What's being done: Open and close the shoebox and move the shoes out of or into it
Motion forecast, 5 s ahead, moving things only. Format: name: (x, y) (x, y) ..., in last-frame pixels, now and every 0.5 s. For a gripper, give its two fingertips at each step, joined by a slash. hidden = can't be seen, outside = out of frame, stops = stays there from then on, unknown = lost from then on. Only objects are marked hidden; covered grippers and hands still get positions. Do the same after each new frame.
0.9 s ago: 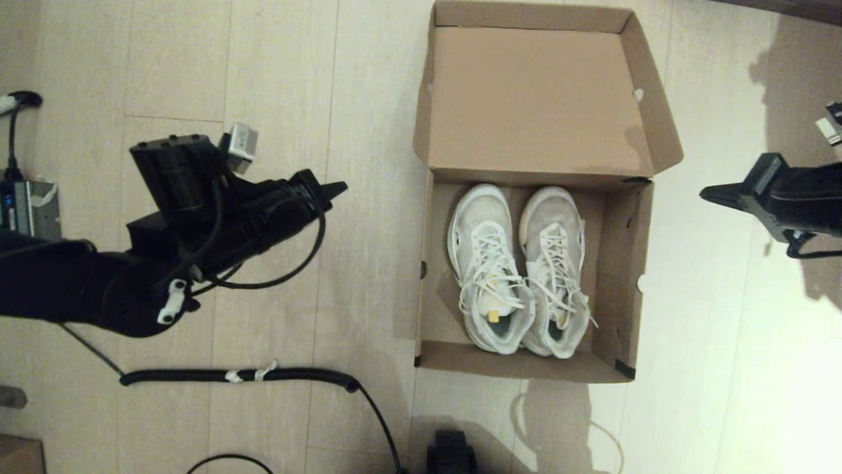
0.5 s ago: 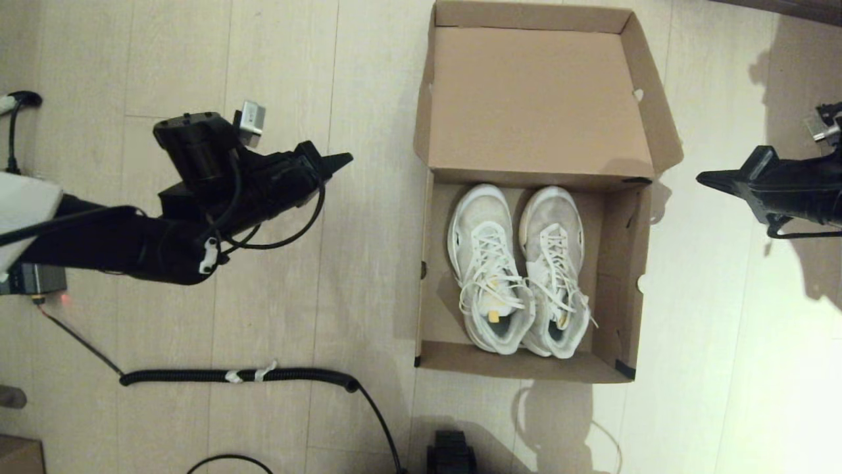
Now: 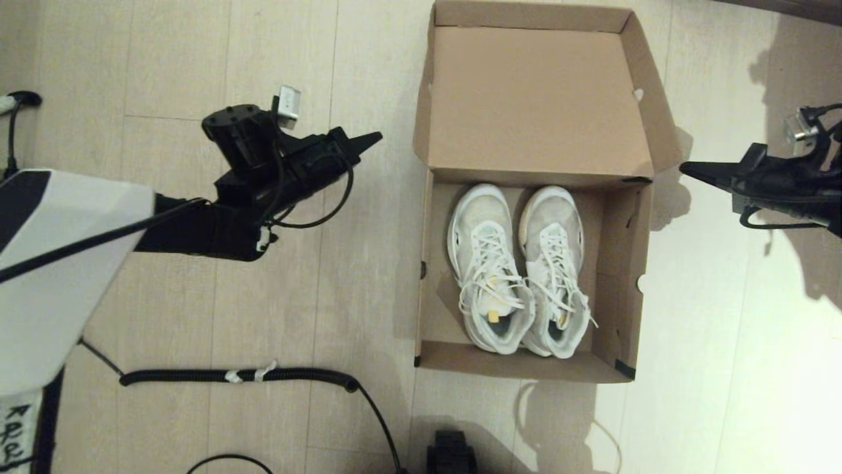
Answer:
brown cardboard shoebox: (538, 191) (538, 191) (538, 191) (538, 190) (538, 190) (538, 188) (538, 181) (540, 174) (548, 164) (556, 155) (563, 151)
robot's left gripper: (385, 126)/(386, 126) (418, 130)/(419, 129) (424, 135)/(425, 134) (426, 130)/(427, 130) (427, 128)/(428, 127) (428, 128)/(429, 128) (428, 128)/(429, 127) (425, 107)/(426, 106) (434, 74)/(435, 73) (435, 35)/(436, 34) (444, 3)/(445, 1)
robot's right gripper: (693, 168)/(693, 169) (676, 153)/(676, 155) (643, 149)/(642, 151) (648, 126)/(647, 128) (644, 121)/(643, 123) (639, 120)/(638, 122) (640, 115)/(639, 117) (653, 92)/(651, 95) (670, 64)/(668, 67) (696, 27)/(694, 30) outside

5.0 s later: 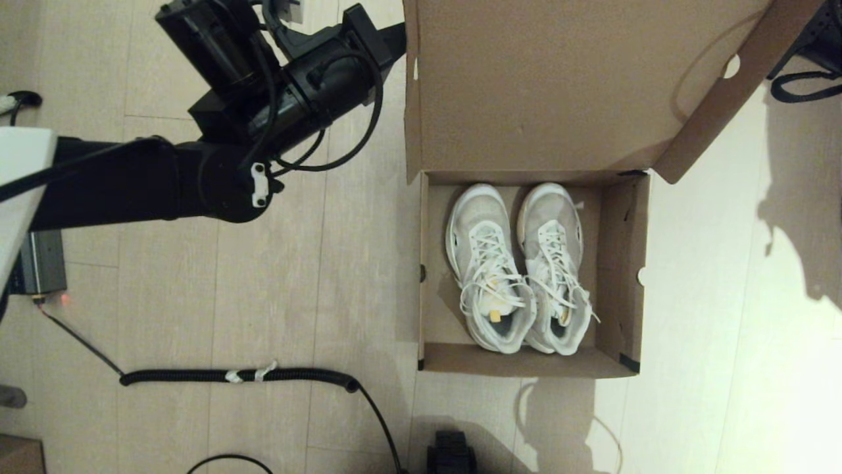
brown cardboard shoebox: (563, 151) (572, 153) (580, 160) (587, 185) (588, 248) (543, 283) (537, 276) stops
robot's left gripper: (444, 3)/(445, 1) outside outside outside outside (499, 31)/(502, 27) (406, 107)/(408, 106) (399, 180)/(401, 181) (382, 192)/(384, 192) (325, 277)/(327, 277) (196, 327)/(198, 328)
robot's right gripper: outside outside outside outside outside outside outside outside outside (746, 325)/(748, 325) (786, 404)/(789, 404)

